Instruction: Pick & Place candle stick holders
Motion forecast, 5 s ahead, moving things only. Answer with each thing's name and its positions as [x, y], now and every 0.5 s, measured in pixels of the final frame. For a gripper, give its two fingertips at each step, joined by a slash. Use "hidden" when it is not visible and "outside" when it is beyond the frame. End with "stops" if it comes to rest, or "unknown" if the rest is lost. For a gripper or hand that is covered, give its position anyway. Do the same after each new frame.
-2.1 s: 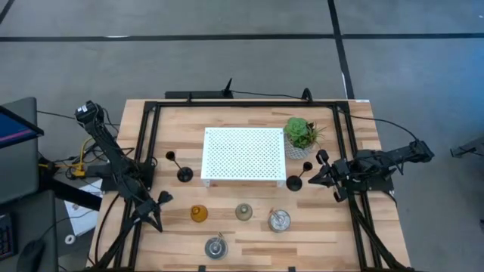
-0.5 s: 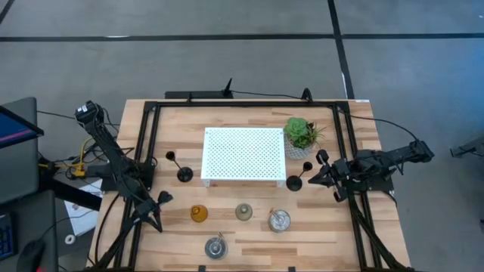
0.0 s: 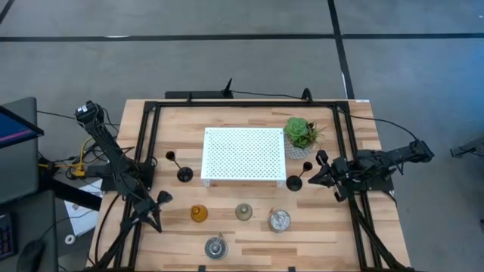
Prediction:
robot's left gripper: [160, 233]/[159, 233] [159, 233]/[159, 234] [165, 229]/[164, 229] [186, 190]/[186, 190] [179, 196]/[179, 196] [176, 192]/[176, 192] stops
robot's right gripper: [308, 181]/[308, 181] [308, 181]/[308, 181] [308, 181]/[308, 181] [308, 181]/[308, 181] [308, 181]/[308, 181] [306, 174]/[306, 174] [305, 173]/[305, 173] [305, 173]/[305, 173] [305, 175]/[305, 172] [304, 178]/[302, 169] [297, 176]/[297, 170]

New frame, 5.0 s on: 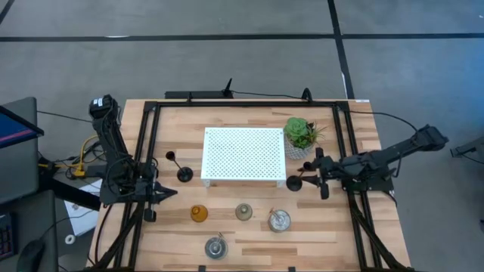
black candlestick holder: [299, 177] [299, 179] [302, 174] [298, 164] [294, 155] [281, 147] [268, 138] [272, 122] [275, 124] [277, 126] [278, 127]
robot's right gripper: [297, 176]/[297, 170] [297, 173]/[297, 173] [299, 167]/[299, 167] [308, 153]/[308, 153] [294, 147]/[294, 147] [276, 142]/[276, 142] [264, 130]/[264, 130] [267, 114]/[267, 114] [269, 114]/[269, 114] [269, 118]/[270, 116] [281, 121]/[283, 113]

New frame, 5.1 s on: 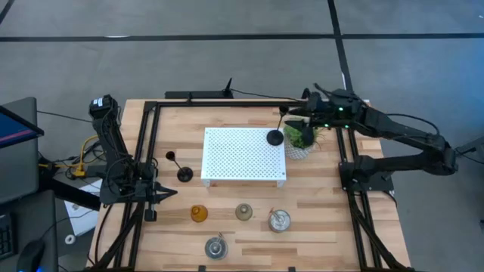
robot's left gripper: [176, 192]/[176, 192] [176, 192]/[176, 192] [176, 192]/[176, 192] [170, 204]/[170, 205] [176, 185]/[176, 185] [183, 153]/[183, 153] [190, 147]/[190, 147] [209, 138]/[209, 138] [195, 125]/[195, 125] [171, 146]/[171, 146] [167, 164]/[167, 164]
robot's right gripper: [285, 121]/[287, 113] [304, 135]/[307, 127] [297, 156]/[297, 150] [296, 169]/[295, 165] [291, 172]/[290, 169] [288, 174]/[288, 171] stops

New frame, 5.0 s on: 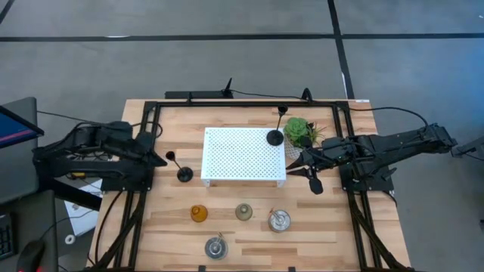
black candlestick holder: [179, 167] [179, 167] [179, 167] [179, 167] [179, 167] [179, 167] [179, 167] [180, 167] [184, 167] [175, 158] [183, 142]
robot's left gripper: [167, 164]/[167, 164] [168, 167]/[167, 167] [166, 161]/[166, 161] [167, 160]/[167, 162] [175, 160]/[176, 165] [177, 160]/[177, 166] [180, 158]/[181, 165] [182, 159]/[183, 163] [183, 158]/[183, 159] [174, 150]/[174, 150] [173, 126]/[174, 127]

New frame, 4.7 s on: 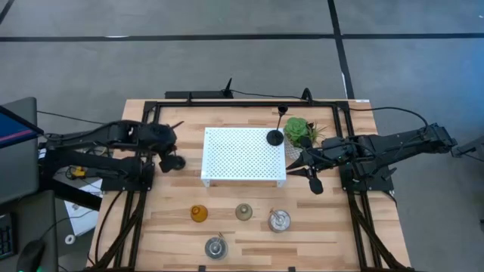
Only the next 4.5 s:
black candlestick holder: [175, 153] [188, 134] [203, 121] [217, 127] [216, 123] [215, 125] stops
robot's left gripper: [173, 145]/[174, 145] [174, 114]/[174, 115] [200, 115]/[200, 116] [215, 119]/[215, 120] [213, 115]/[213, 116] [212, 120]/[212, 120] [211, 117]/[211, 118] [213, 118]/[213, 119] [213, 117]/[214, 120] [212, 114]/[215, 120]

